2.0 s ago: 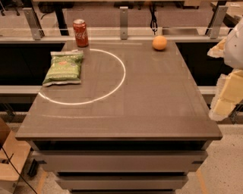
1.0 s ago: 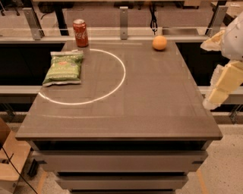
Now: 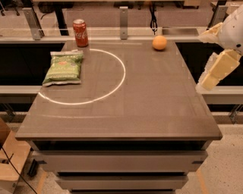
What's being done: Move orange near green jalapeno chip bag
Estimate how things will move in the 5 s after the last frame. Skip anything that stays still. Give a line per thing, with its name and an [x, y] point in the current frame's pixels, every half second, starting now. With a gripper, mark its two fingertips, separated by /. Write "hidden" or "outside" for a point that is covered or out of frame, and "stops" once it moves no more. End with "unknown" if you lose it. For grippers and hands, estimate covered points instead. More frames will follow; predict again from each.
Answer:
robot gripper: [199, 89]/[199, 38] [191, 83]/[199, 36] [184, 73]/[199, 34] [179, 65]/[200, 33] [175, 62]/[197, 34] [163, 59]/[186, 32] [156, 56]/[180, 31] [156, 52]/[181, 29] [154, 51]/[180, 29] [151, 49]/[179, 30] [148, 47]/[177, 31]

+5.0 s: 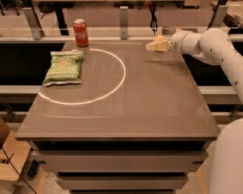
orange: [160, 43] [160, 43] [160, 43] [158, 42] [153, 37] [148, 32] [145, 34] [130, 42] [113, 58] [100, 70] [92, 72]
robot gripper: [148, 47]/[177, 31] [147, 48]/[176, 34] [147, 49]/[173, 36] [149, 45]/[160, 37] [146, 40]/[154, 32] [142, 37]/[150, 28] [138, 39]/[146, 29] [125, 48]/[131, 35] [109, 65]/[113, 50] [96, 78]/[99, 61] [89, 81]/[91, 63]

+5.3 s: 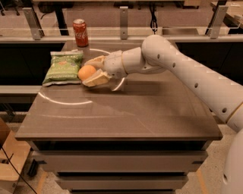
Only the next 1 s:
robot gripper: [84, 83]/[86, 65] [82, 84]/[85, 62] [84, 89]/[88, 58]

